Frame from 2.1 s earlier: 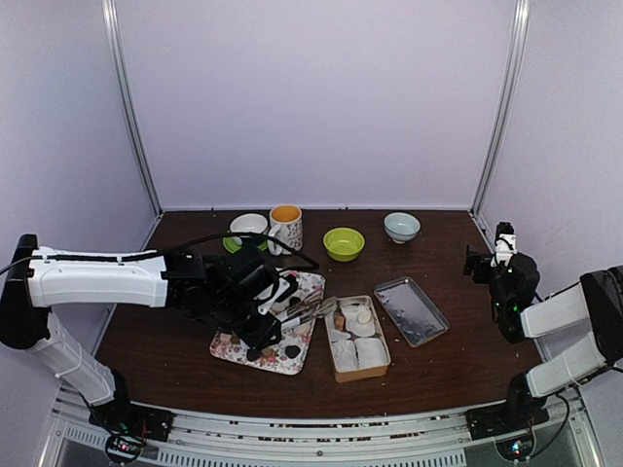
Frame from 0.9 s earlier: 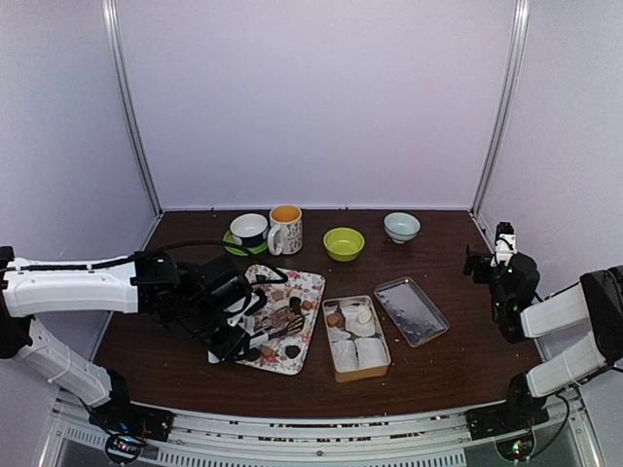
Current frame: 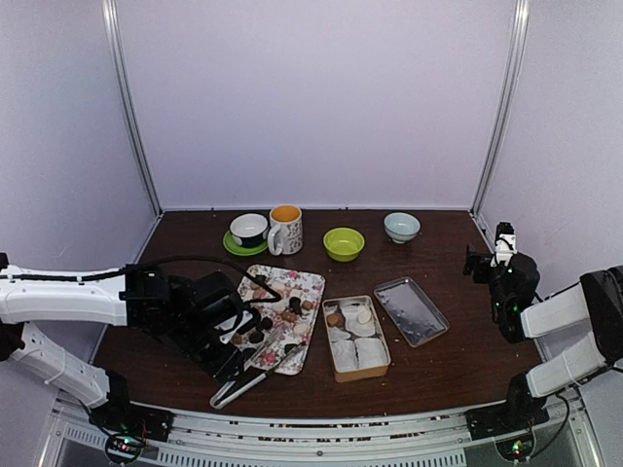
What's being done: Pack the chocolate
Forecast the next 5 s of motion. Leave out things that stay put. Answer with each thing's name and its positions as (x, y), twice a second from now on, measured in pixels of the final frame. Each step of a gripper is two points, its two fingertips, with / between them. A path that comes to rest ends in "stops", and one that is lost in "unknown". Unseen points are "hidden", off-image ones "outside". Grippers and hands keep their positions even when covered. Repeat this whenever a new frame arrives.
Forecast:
metal tongs: (255, 371) (251, 373) (252, 374) (253, 374) (254, 371) (256, 369) (264, 354) (308, 360) (323, 364) (322, 355) (304, 327)
dark chocolate piece: (291, 349) (291, 349) (291, 349) (291, 348) (290, 344) (291, 341) (303, 327) (353, 340) (367, 355) (366, 361) (365, 361)
robot's left gripper: (227, 366)/(242, 377) (229, 370)/(253, 390) (233, 376)/(255, 395) (238, 382)/(251, 392) (239, 381)/(249, 390) (240, 376)/(249, 385) (249, 363)/(258, 373) (299, 368)/(307, 378) (308, 372)/(317, 385) (304, 362)/(315, 377) (289, 337)/(303, 351)

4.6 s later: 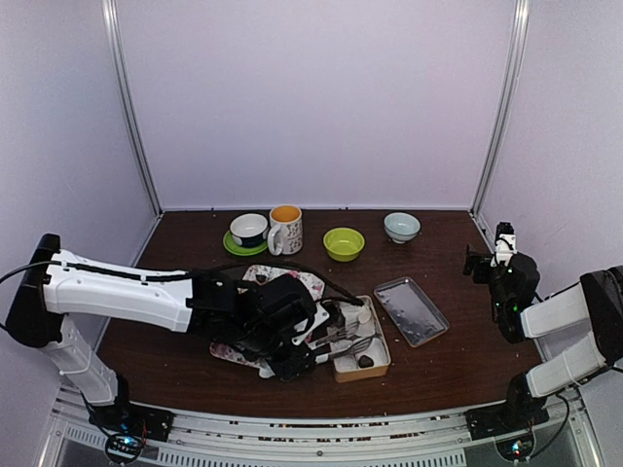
metal tongs: (321, 350) (297, 319) (262, 304) (236, 304) (234, 316) (227, 332) (224, 340) (233, 343) (235, 332) (232, 340) (233, 343)
robot's left gripper: (301, 355)/(313, 369) (281, 330)/(295, 343) (233, 313)/(246, 320) (221, 317)/(234, 323) (221, 333)/(233, 339) (214, 343)/(226, 349) (213, 350)/(223, 356) (220, 351)/(231, 357) (220, 342)/(235, 347) (220, 349)/(235, 354) (222, 352)/(237, 356)

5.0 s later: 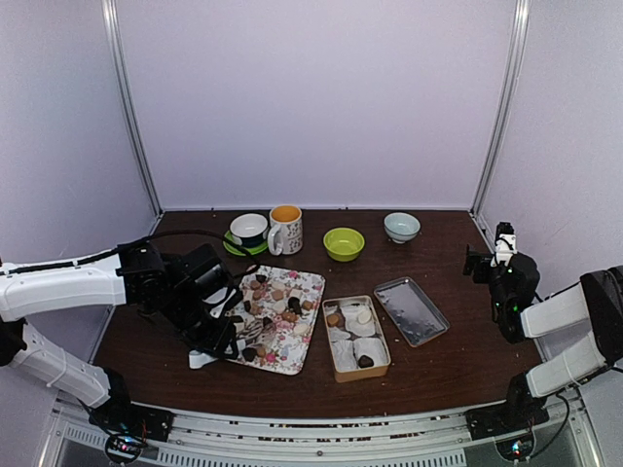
metal tongs: (234, 343) (237, 348) (234, 345) (249, 324) (281, 342) (297, 350) (291, 335) (255, 313) (249, 308) (249, 311) (249, 321)
rectangular white chocolate: (267, 340) (267, 340) (261, 337) (284, 310) (322, 329) (340, 340) (346, 357) stops
robot's left gripper: (222, 353)/(237, 357) (224, 359)/(239, 363) (222, 354)/(234, 358) (238, 337)/(248, 341) (278, 357)/(288, 362) (286, 359)/(297, 365) (280, 348)/(295, 356) (241, 324)/(257, 330) (235, 320)/(249, 326) (234, 324)/(247, 330) (236, 333)/(248, 340)

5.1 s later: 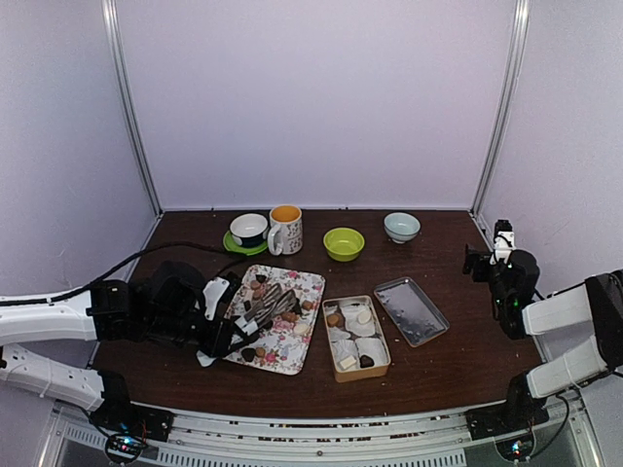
metal tongs: (249, 323) (246, 331) (246, 315) (241, 293) (248, 305) (255, 319) stops
tin lid with bear print: (411, 311) (411, 311) (411, 311) (411, 311) (411, 311) (411, 311) (411, 311) (413, 302) (390, 314) (399, 322) (399, 322)
robot's left gripper: (235, 333)/(248, 340) (234, 342)/(247, 348) (231, 319)/(244, 323) (232, 304)/(246, 306) (239, 313)/(254, 316) (235, 312)/(259, 315) (232, 299)/(256, 301) (234, 294)/(258, 298) (247, 283)/(269, 287) (255, 260)/(275, 263) (251, 267)/(271, 271)
robot's right gripper: (468, 245)/(502, 246) (463, 238)/(497, 239) (429, 268)/(463, 265) (401, 314)/(429, 306) (400, 338)/(415, 333) (395, 336)/(405, 333) (396, 332)/(400, 330) (404, 311)/(404, 311) (399, 267)/(399, 267) (379, 266)/(389, 265) (373, 310)/(387, 307)

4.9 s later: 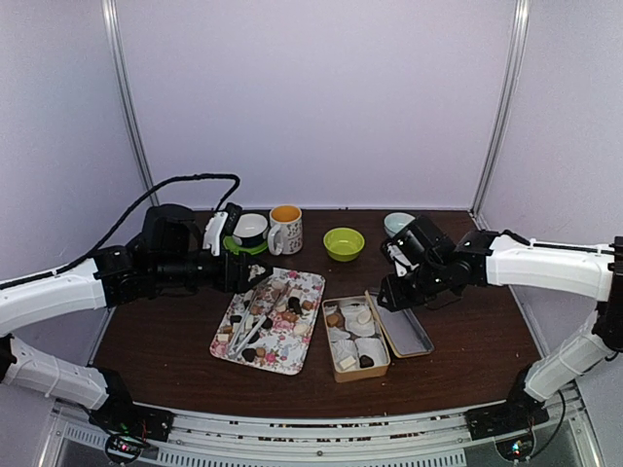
tin lid with bear print: (399, 322) (399, 322) (397, 308) (392, 276) (359, 245) (335, 212) (306, 218) (292, 217) (292, 214) (310, 234) (332, 261)
robot's left gripper: (251, 266)/(272, 270) (250, 268)/(270, 272) (250, 270)/(271, 275) (251, 270)/(271, 273) (240, 267)/(263, 264) (244, 244)/(258, 242) (268, 239)/(270, 240) (278, 233)/(270, 235) (277, 236)/(275, 237) (281, 242)/(280, 242) (303, 267)/(303, 267)
robot's right gripper: (379, 302)/(392, 299) (373, 321)/(385, 318) (379, 318)/(379, 318) (381, 277)/(381, 277) (355, 241)/(355, 241) (339, 210)/(339, 210) (316, 212)/(316, 212) (302, 212)/(302, 212) (307, 206)/(306, 206) (326, 236)/(326, 238) (345, 266)/(347, 267)

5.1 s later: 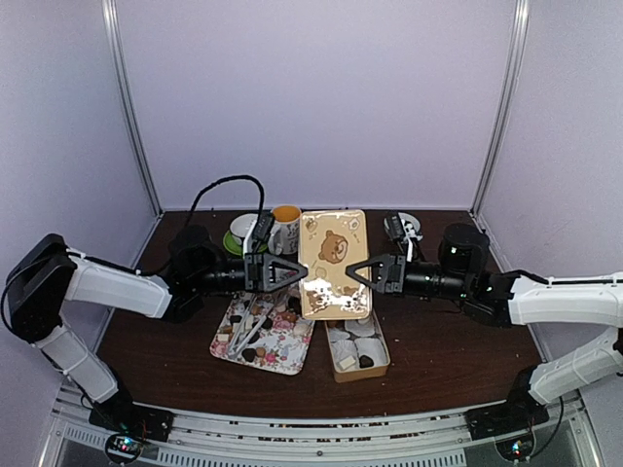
tin lid with bear print: (335, 265) (344, 309) (347, 321) (351, 325) (354, 327) (359, 330) (359, 330) (359, 329) (358, 327) (358, 326) (352, 331)
robot's left gripper: (307, 273)/(306, 272) (321, 318)/(324, 316) (324, 332)/(328, 330) (328, 337)/(333, 335) (330, 335)/(335, 333) (328, 335)/(334, 334) (322, 336)/(333, 334) (329, 326)/(340, 325) (328, 323)/(337, 321) (328, 321)/(337, 319) (330, 319)/(340, 317)
robot's right gripper: (348, 270)/(349, 271) (355, 311)/(357, 312) (357, 324)/(359, 325) (362, 328)/(367, 329) (365, 326)/(373, 326) (374, 324)/(390, 322) (377, 331)/(397, 329) (374, 331)/(384, 332) (365, 314)/(388, 315) (353, 282)/(371, 286) (366, 300)/(374, 303)

